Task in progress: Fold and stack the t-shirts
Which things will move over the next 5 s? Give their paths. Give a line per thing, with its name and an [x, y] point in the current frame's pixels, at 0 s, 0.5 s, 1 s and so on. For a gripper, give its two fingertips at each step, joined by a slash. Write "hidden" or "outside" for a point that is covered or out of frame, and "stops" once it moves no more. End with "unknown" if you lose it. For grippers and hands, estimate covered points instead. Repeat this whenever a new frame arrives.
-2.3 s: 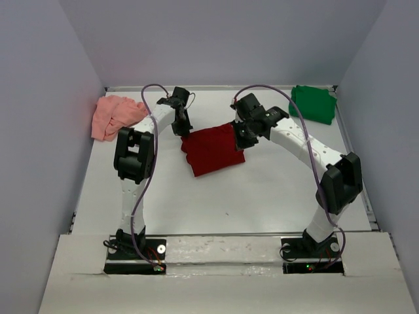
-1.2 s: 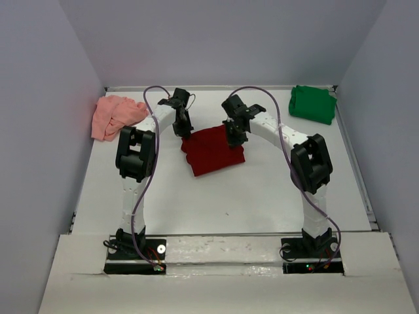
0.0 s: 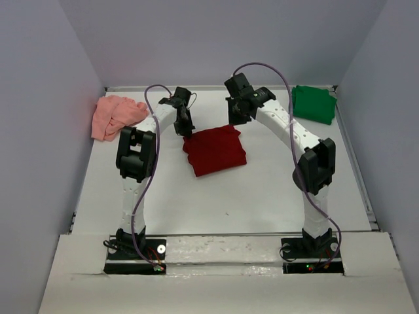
robot's left gripper: [190, 137]/[190, 137] [191, 133]/[191, 133] [193, 129]/[193, 129] [199, 138]/[199, 138] [208, 149]/[208, 149] [207, 155]/[207, 155] [209, 155]/[209, 155] [209, 162]/[209, 162] [210, 162]/[210, 162] [211, 167]/[211, 167] [209, 166]/[209, 166]
robot's right gripper: [234, 123]/[234, 123] [229, 137]/[229, 137] [232, 128]/[232, 128] [235, 129]/[235, 129] [237, 129]/[237, 129] [242, 114]/[242, 114] [233, 127]/[233, 127] [231, 128]/[231, 128] [230, 132]/[230, 132] [239, 125]/[239, 125] [253, 124]/[253, 124]

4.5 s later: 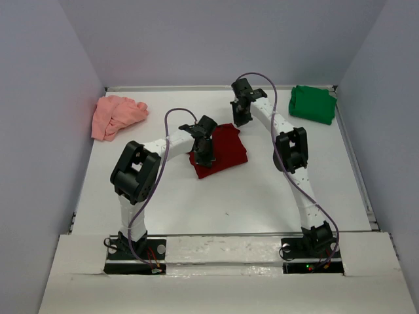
robot's left gripper: [211, 167]/[211, 167] [209, 166]/[209, 166] [210, 141]/[210, 141] [213, 146]/[213, 146] [211, 145]/[211, 145] [211, 142]/[211, 142] [212, 134]/[212, 134] [209, 141]/[209, 141] stops
robot's right gripper: [239, 125]/[239, 125] [253, 124]/[253, 124] [251, 145]/[259, 145] [254, 155]/[254, 155] [234, 139]/[234, 139] [235, 154]/[235, 154] [232, 161]/[232, 161] [232, 149]/[236, 149] [228, 158]/[245, 156] [231, 158]/[248, 157] [231, 153]/[246, 154]

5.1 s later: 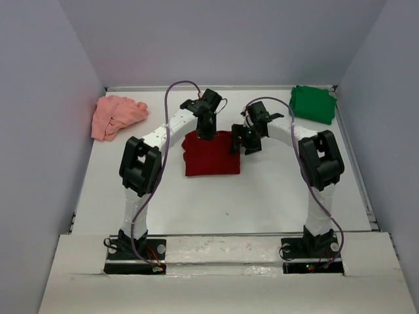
folded red t-shirt: [211, 153] [211, 153] [211, 153] [213, 153] [214, 153] [221, 151] [224, 147] stops
robot's left gripper: [211, 140]/[211, 140] [211, 139]/[211, 139] [210, 137]/[210, 137] [208, 134]/[208, 134] [207, 135]/[207, 135] [207, 135]/[207, 135] [208, 135]/[208, 135] [208, 136]/[208, 136] [208, 136]/[208, 136] [208, 137]/[208, 137] [212, 149]/[212, 149]
robot's right gripper: [230, 153]/[244, 154] [224, 152]/[237, 154] [226, 152]/[236, 154] [234, 157]/[235, 157] [236, 156]/[236, 156] [242, 150]/[243, 151] [244, 142]/[245, 142] [244, 135]/[245, 135] [243, 148]/[244, 148] [241, 149]/[247, 149] [241, 149]/[253, 149]

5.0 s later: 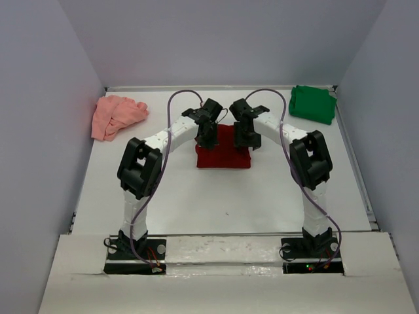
robot's left gripper: [212, 149]/[212, 149] [213, 150]/[213, 150] [213, 150]/[213, 150] [213, 150]/[213, 150] [213, 150]/[213, 150] [208, 148]/[211, 148] [203, 135]/[207, 135] [203, 136]/[207, 136] [204, 135]/[208, 135] stops
robot's right gripper: [241, 149]/[253, 149] [245, 133]/[245, 133] [243, 142]/[243, 142] [247, 149]/[247, 149] [250, 148]/[250, 148] [250, 137]/[265, 139] [243, 154]/[256, 156] [246, 147]/[257, 151] [242, 145]/[252, 150] [234, 147]/[245, 151] [238, 148]/[243, 151]

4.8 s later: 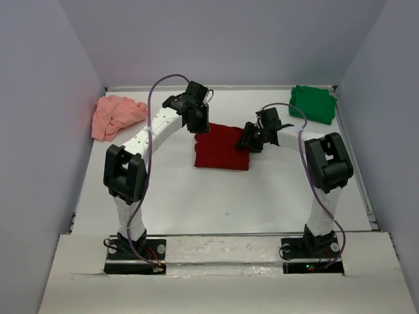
folded red t-shirt: [222, 147] [221, 146] [221, 145] [230, 142] [235, 137] [240, 128] [247, 123] [254, 117] [262, 112] [271, 106] [281, 101]
robot's left gripper: [204, 133]/[208, 133] [202, 131]/[206, 131] [201, 135]/[205, 134] [202, 136]/[206, 136] [202, 136]/[207, 136] [203, 136]/[207, 136] [203, 138]/[207, 138] [204, 139]/[208, 139] [209, 143]/[213, 143] [210, 145]/[214, 146] [217, 151]/[221, 151]
robot's right gripper: [236, 148]/[244, 151] [239, 149]/[240, 150] [240, 148]/[241, 148] [250, 144]/[251, 144] [253, 133]/[254, 133] [254, 116]/[255, 116] [257, 113]/[259, 113] [268, 108]/[269, 108] [276, 100]/[277, 100] [286, 95]/[287, 95] [294, 88]/[296, 88]

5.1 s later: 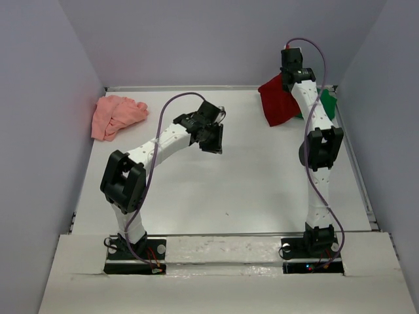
folded red t-shirt: [283, 99] [289, 96] [296, 93] [299, 91] [301, 88] [304, 86] [305, 89] [307, 93] [312, 93] [315, 94] [318, 96]
robot's left gripper: [217, 152]/[222, 152] [218, 158]/[223, 159] [222, 162]/[226, 163] [222, 162]/[226, 163] [222, 162]/[226, 162] [222, 162]/[226, 163] [222, 162]/[226, 163] [221, 163]/[225, 163] [221, 163]/[225, 164] stops
robot's right gripper: [295, 87]/[296, 87] [302, 81]/[303, 81] [308, 81]/[309, 81] [312, 80]/[313, 79] [313, 77]/[314, 77] [315, 73]/[317, 73] [320, 72]/[321, 72] [321, 82]/[322, 82] [329, 89]/[331, 89] [333, 91]/[336, 91] [329, 90]/[347, 91]

